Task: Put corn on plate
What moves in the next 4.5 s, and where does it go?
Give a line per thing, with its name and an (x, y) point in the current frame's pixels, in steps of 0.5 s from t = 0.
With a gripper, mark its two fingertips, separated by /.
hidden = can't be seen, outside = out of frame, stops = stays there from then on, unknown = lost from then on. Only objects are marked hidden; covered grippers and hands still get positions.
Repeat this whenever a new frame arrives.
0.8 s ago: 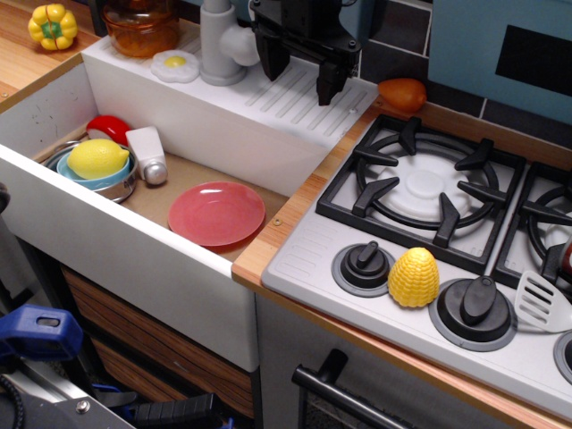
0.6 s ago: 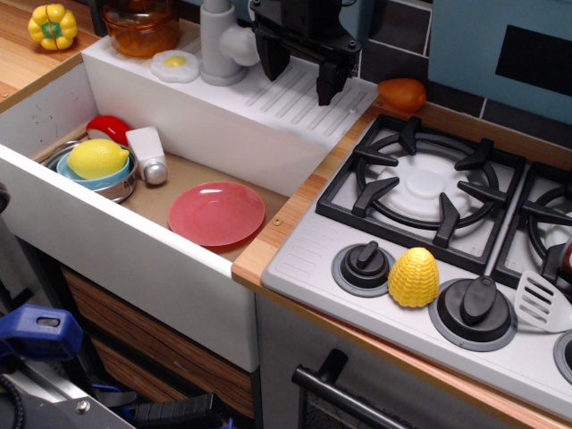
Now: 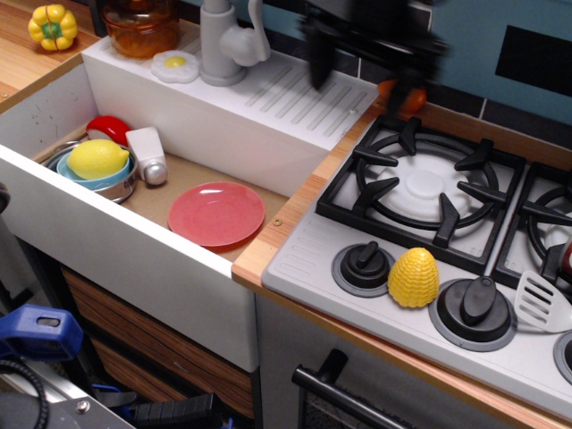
yellow toy corn: (414, 279) (414, 279) (414, 279) (414, 279) (414, 268) (415, 240) (416, 212) (395, 184) (286, 159) (230, 163)
black robot gripper: (317, 88)/(391, 116) (368, 152)/(451, 184) (394, 206)/(482, 241) (386, 241)/(471, 276) (389, 243)/(467, 279) (392, 216)/(461, 251) (396, 189)/(454, 222) (379, 163)/(427, 194) (276, 141)/(313, 168) (223, 147)/(253, 171)

